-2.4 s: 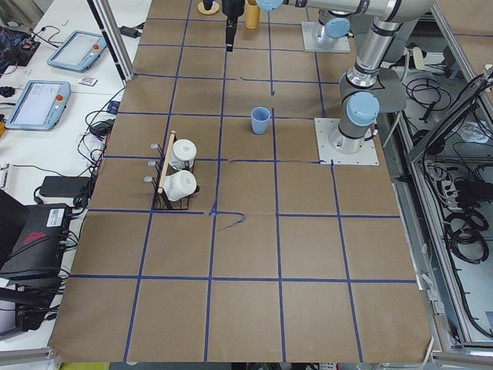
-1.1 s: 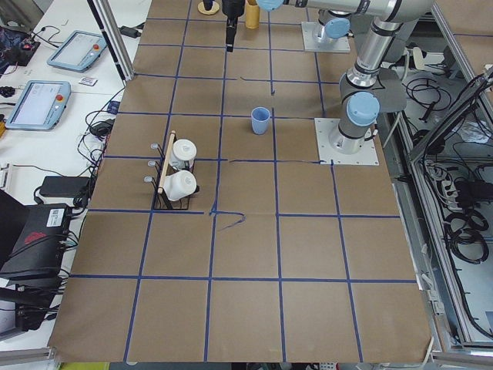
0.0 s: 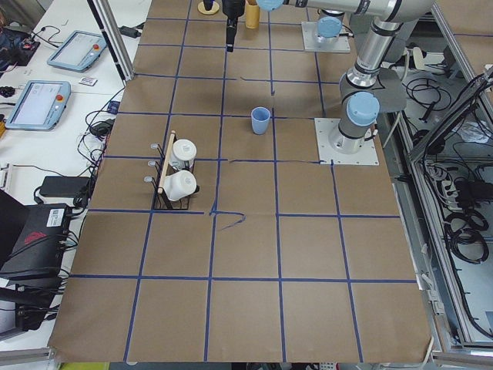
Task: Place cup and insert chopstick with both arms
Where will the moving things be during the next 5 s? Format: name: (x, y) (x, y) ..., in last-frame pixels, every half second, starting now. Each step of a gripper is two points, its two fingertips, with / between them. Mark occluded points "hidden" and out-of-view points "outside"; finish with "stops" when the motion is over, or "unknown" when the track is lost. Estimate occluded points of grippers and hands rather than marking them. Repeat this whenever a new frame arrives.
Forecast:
light blue cup: (260, 121) (260, 121) (260, 121) (260, 121) (260, 121) (260, 121) (260, 121) (258, 115) (252, 97) (246, 81) (241, 74)
robot's left gripper: (230, 53)/(232, 39) (230, 53)/(232, 39) (230, 53)/(232, 39) (230, 53)/(232, 39) (231, 55)/(233, 40) (247, 94)/(247, 79) (259, 117)/(260, 103) (259, 115)/(259, 112) (246, 98)/(246, 97) (247, 71)/(247, 70) (243, 65)/(243, 65)

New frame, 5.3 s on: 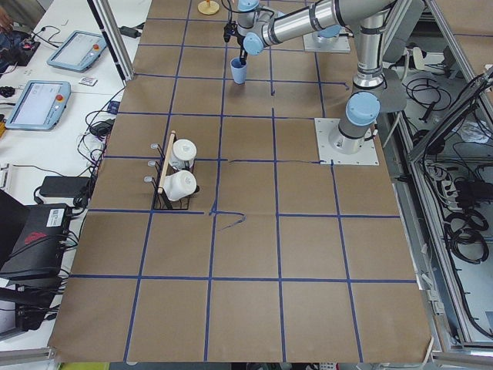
pink chopstick: hidden hidden (235, 9) hidden hidden hidden (236, 45) (236, 51) (235, 57) (233, 59) (231, 61)
robot's left gripper: (243, 66)/(244, 62) (241, 59)/(245, 46) (249, 50)/(252, 36) (239, 56)/(242, 42) (238, 59)/(240, 45) stops
robot's right gripper: outside outside outside outside (231, 9)/(231, 8) (234, 19)/(234, 19) (230, 25)/(229, 24) (229, 34)/(229, 33) (228, 38)/(228, 38) (230, 41)/(230, 40) (228, 39)/(226, 35)

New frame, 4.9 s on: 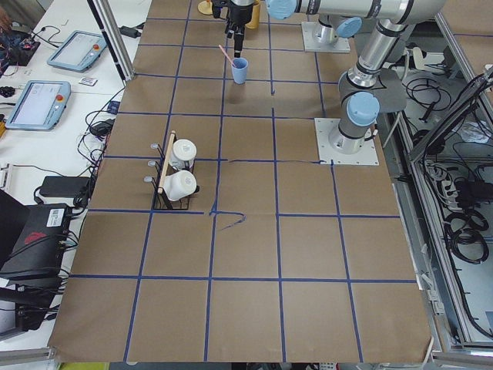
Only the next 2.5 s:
robot's right gripper: (230, 41)/(228, 37) (226, 30)/(224, 24) (226, 4)/outside outside outside outside

